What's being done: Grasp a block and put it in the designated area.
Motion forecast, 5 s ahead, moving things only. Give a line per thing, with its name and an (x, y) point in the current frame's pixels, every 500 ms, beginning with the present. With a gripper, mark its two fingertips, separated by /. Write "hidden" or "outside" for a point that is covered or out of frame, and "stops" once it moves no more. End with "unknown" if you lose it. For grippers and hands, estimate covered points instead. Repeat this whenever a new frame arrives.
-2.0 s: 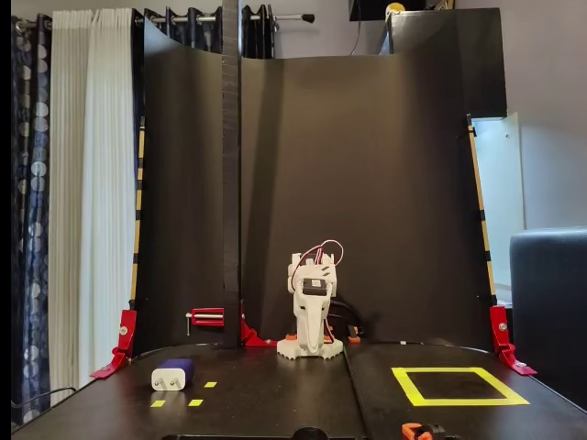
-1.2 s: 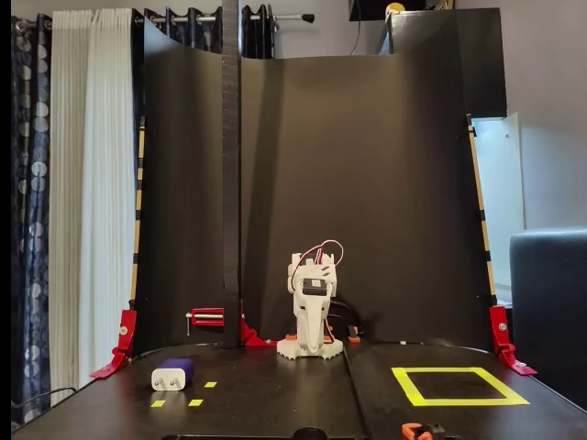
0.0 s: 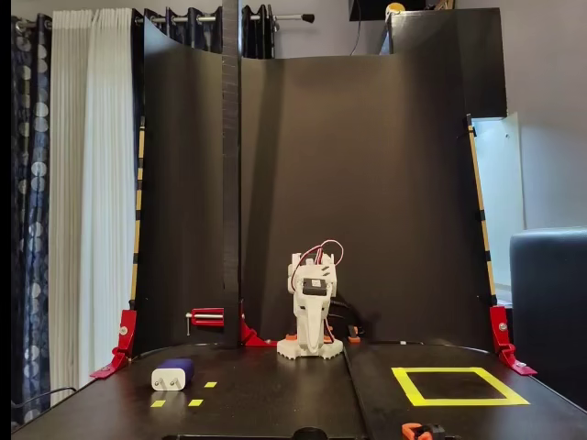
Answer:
gripper: (316, 355)/(316, 355) (316, 355)/(316, 355) (316, 355)/(316, 355) (310, 356)/(310, 356) (302, 331)/(302, 331) (280, 328)/(280, 328) (242, 309)/(242, 309) (190, 324)/(193, 324) (160, 332)/(170, 333) (151, 350)/(183, 352) (151, 358)/(206, 359)

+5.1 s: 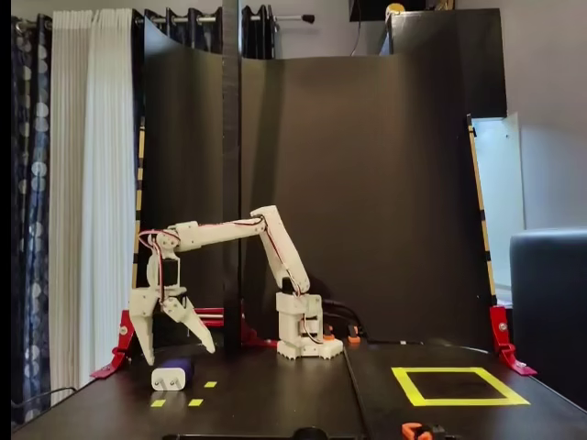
blue and white charger block: (172, 375) (172, 375) (172, 375) (169, 375) (172, 359) (177, 339) (197, 343) (237, 351) (302, 356) (350, 357) (388, 354)
gripper: (153, 362)/(208, 362) (154, 379)/(209, 376) (154, 385)/(201, 382) (155, 388)/(185, 385) (156, 375)/(186, 374) (164, 345)/(194, 346) (178, 350)/(209, 351) (222, 367)/(255, 369) (290, 374)/(325, 375) (360, 365)/(394, 366) (400, 359)/(432, 359)

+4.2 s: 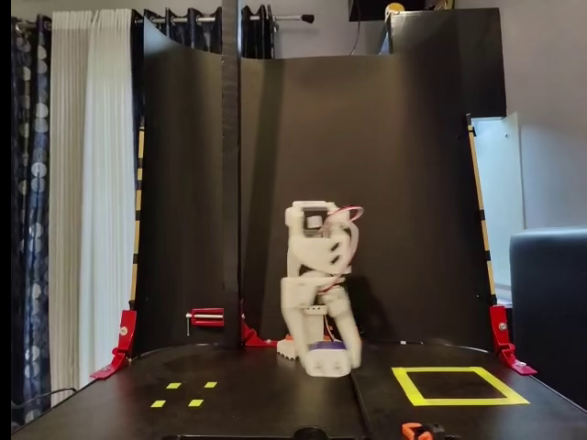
blue and white charger block: (327, 358) (365, 356) (403, 353) (441, 350) (442, 358) (442, 365) (443, 373) stops
gripper: (318, 369)/(354, 370) (379, 362)/(412, 363) (410, 356)/(442, 356) (424, 358)/(455, 358) (426, 376)/(457, 377) (424, 388)/(455, 390) (423, 389)/(453, 391) (420, 388)/(455, 392) (419, 385)/(464, 389) (415, 371)/(461, 375) (416, 343)/(464, 342)

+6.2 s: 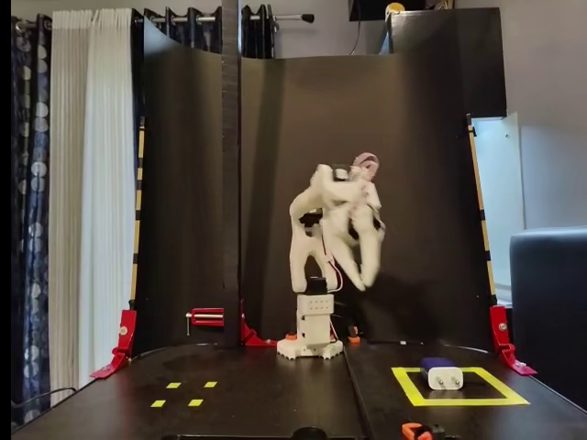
gripper: (362, 287)/(362, 287) (330, 256)/(330, 256) (325, 254)/(325, 254) (322, 277)/(322, 277) (323, 310)/(323, 310) (325, 328)/(325, 328) (324, 343)/(324, 343) (323, 352)/(323, 352) stops

